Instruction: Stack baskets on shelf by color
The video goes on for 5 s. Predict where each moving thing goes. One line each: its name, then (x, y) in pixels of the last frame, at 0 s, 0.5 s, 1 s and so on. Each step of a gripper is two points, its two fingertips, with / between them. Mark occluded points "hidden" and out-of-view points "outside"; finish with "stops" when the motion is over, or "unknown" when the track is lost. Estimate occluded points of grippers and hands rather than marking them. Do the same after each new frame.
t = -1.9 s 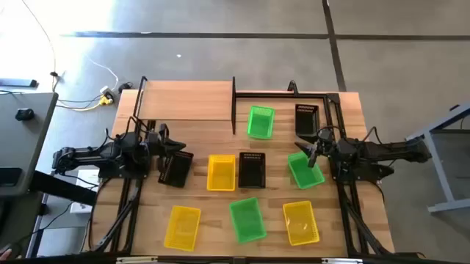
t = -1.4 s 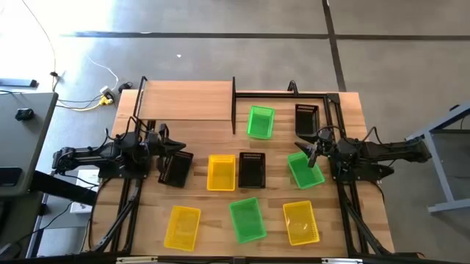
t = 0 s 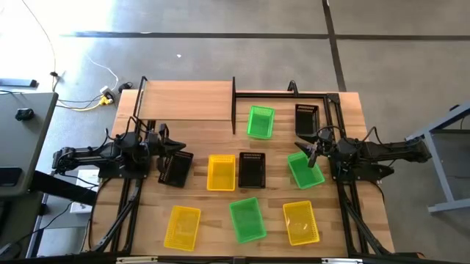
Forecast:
robot's right gripper: (295, 142)/(297, 136) (295, 142)/(297, 136) (295, 142)/(297, 137) (298, 134)/(300, 130) (314, 114)/(316, 111) (306, 108)/(311, 103) (283, 121)/(288, 114) (267, 134)/(270, 126) (261, 139)/(263, 132) (262, 143)/(264, 136) (263, 139)/(263, 139)

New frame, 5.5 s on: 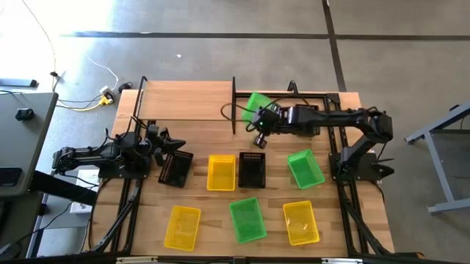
green plastic basket: (258, 110) (242, 79) (233, 79) (226, 86) (219, 94) (218, 99) stops
robot's left gripper: (186, 143)/(186, 143) (186, 143)/(186, 143) (186, 144)/(186, 144) (186, 144)/(186, 144) (186, 144)/(186, 144) (186, 144)/(186, 144) (186, 144)/(186, 144) (186, 144)/(186, 146) (182, 145)/(181, 149) (179, 156)/(178, 160) (176, 177)/(174, 181)
robot's right gripper: (258, 124)/(258, 124) (246, 94)/(246, 94) (228, 100)/(228, 100) (220, 110)/(220, 110) (223, 112)/(223, 112) (224, 115)/(224, 115) (224, 115)/(224, 113) (221, 112)/(222, 108) (219, 106)/(220, 102) (224, 98)/(226, 94) (231, 88)/(233, 84)

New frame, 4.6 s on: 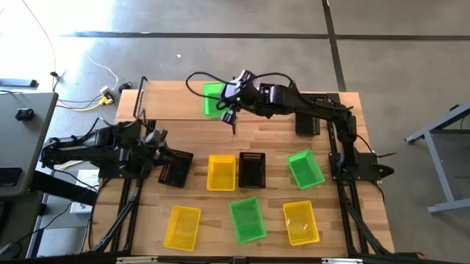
black plastic basket: (175, 169) (175, 169) (175, 169) (176, 167) (178, 166) (179, 167) (178, 162) (174, 141) (168, 121) (158, 102) (158, 100)
robot's left gripper: (179, 160)/(178, 164) (175, 180)/(173, 184) (174, 184)/(173, 189) (173, 185)/(172, 189) (175, 182)/(174, 186) (174, 180)/(173, 185) (177, 185)/(177, 185) (177, 166)/(177, 166) (166, 136)/(166, 136) (156, 120)/(156, 120) (156, 113)/(156, 113)
robot's right gripper: (226, 95)/(228, 91) (232, 87)/(234, 83) (233, 89)/(235, 85) stops

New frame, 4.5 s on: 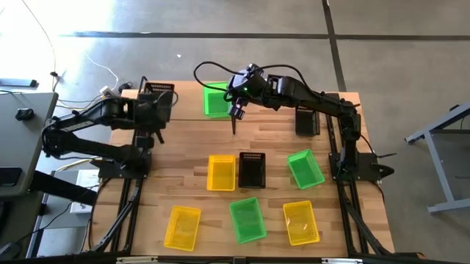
robot's left gripper: (157, 121)/(157, 121) (156, 114)/(156, 114) (156, 113)/(156, 113) (156, 111)/(156, 112) (153, 106)/(153, 111) (156, 110)/(157, 116) (165, 131)/(166, 136) (163, 141)/(164, 146) stops
robot's right gripper: (232, 92)/(234, 88) (232, 92)/(233, 88) (232, 92)/(234, 88) (232, 92)/(234, 88) (231, 94)/(233, 90) (220, 132)/(221, 128) (223, 165)/(224, 159) (224, 184)/(224, 177) (228, 187)/(228, 180) (225, 177)/(228, 173) (231, 174)/(236, 172)

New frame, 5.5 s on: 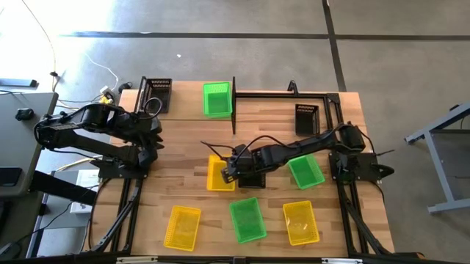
yellow plastic basket: (221, 172) (221, 172) (221, 172) (219, 173) (216, 173) (211, 166) (206, 160) (201, 154) stops
robot's left gripper: (163, 142)/(164, 147) (163, 142)/(164, 147) (163, 142)/(164, 147) (163, 142)/(164, 147) (163, 142)/(165, 147) (173, 153)/(174, 159) (184, 169)/(184, 176) (193, 177)/(193, 184) (200, 173)/(200, 179) (200, 171)/(200, 177) (198, 175)/(198, 176)
robot's right gripper: (231, 172)/(236, 170) (232, 174)/(237, 172) (231, 175)/(235, 173) (233, 175)/(234, 174) (224, 168)/(224, 168) (211, 161)/(211, 161) (214, 156)/(214, 156) (215, 153)/(215, 153) (214, 154)/(214, 154) (212, 155)/(212, 155) (211, 158)/(212, 158)

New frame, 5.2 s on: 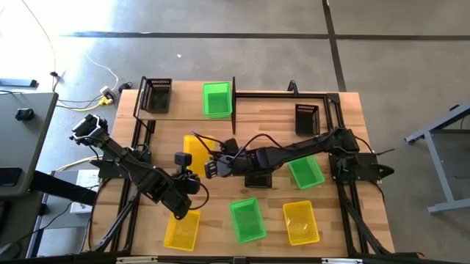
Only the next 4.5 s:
yellow plastic basket: (199, 156) (189, 143) (180, 118) (181, 106) (185, 101) stops
robot's left gripper: (197, 175)/(197, 175) (187, 162)/(187, 162) (179, 135)/(179, 135) (181, 125)/(181, 125) (184, 119)/(184, 119) (184, 115)/(184, 115) (185, 114)/(185, 114) (183, 110)/(183, 114) (183, 109)/(183, 114) (189, 118)/(189, 123)
robot's right gripper: (211, 157)/(214, 156) (211, 148)/(216, 144) (218, 124)/(222, 120) (222, 110)/(227, 106) (222, 110)/(227, 105) (227, 101)/(230, 96) (229, 98)/(233, 93) (229, 98)/(233, 93) (231, 102)/(235, 98) (247, 129)/(253, 127)

